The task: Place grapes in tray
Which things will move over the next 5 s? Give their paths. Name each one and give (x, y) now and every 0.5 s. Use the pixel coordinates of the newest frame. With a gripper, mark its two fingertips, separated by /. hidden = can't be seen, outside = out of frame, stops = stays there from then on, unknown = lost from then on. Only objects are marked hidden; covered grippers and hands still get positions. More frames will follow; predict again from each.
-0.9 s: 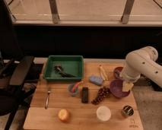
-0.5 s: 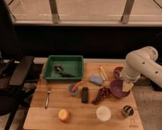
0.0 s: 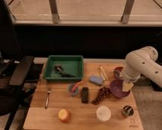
bunch of dark red grapes: (102, 95) (102, 95) (102, 95) (102, 95) (102, 95) (102, 95) (102, 96) (101, 94) (100, 90) (96, 79) (83, 67)
robot's right gripper: (124, 93)/(120, 78) (124, 93)/(120, 78) (124, 93)/(120, 78) (119, 92)/(115, 77) (107, 94)/(102, 81) (103, 98)/(99, 85) (101, 101)/(98, 91) (100, 95)/(99, 93) (100, 87)/(99, 86) (95, 76)/(94, 75) (80, 65)/(80, 64)

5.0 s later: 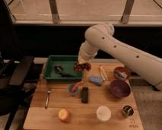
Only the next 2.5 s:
bunch of dark red grapes: (83, 67) (74, 64) (69, 64) (70, 64) (71, 65) (70, 66)
robot's right gripper: (80, 65)/(80, 64) (69, 60)/(69, 59) (65, 62)/(65, 61) (66, 63)/(65, 61) (70, 67)/(66, 58) (70, 67)/(66, 58)

